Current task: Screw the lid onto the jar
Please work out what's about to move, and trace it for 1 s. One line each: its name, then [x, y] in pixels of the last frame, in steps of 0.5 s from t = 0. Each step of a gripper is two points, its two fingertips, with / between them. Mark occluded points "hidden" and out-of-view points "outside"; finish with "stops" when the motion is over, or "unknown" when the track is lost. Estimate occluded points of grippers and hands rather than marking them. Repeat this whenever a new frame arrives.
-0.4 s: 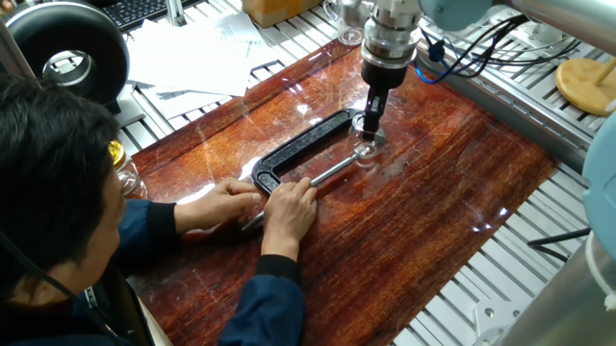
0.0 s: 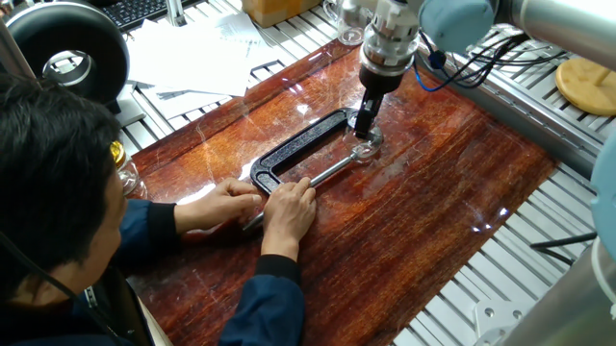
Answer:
gripper: [359, 133]/[372, 105] [357, 138]/[371, 107] [368, 131]/[371, 125]

